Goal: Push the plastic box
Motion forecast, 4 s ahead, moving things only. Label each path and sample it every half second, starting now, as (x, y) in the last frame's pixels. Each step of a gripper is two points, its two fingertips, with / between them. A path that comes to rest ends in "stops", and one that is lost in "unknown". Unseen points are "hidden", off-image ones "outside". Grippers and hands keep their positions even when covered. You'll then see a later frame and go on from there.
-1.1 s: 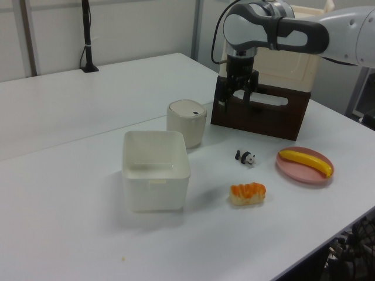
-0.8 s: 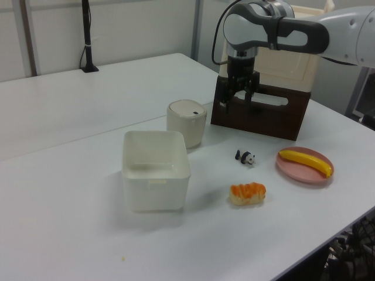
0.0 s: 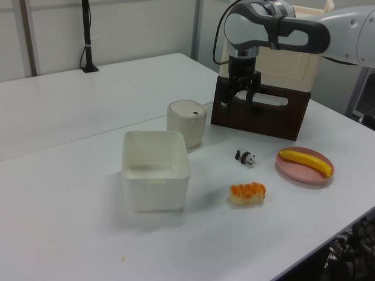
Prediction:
white plastic box: (156, 170) (156, 170) (156, 170) (156, 170) (156, 170) (156, 170) (153, 170) (142, 169) (133, 169)
gripper: (248, 106)/(227, 113) (248, 106)/(227, 113) (248, 106)/(227, 113) (247, 108)/(226, 116) (238, 115)/(223, 126) (220, 127)/(222, 140) (192, 149)/(196, 164) (175, 154)/(175, 171) (175, 144)/(173, 161)

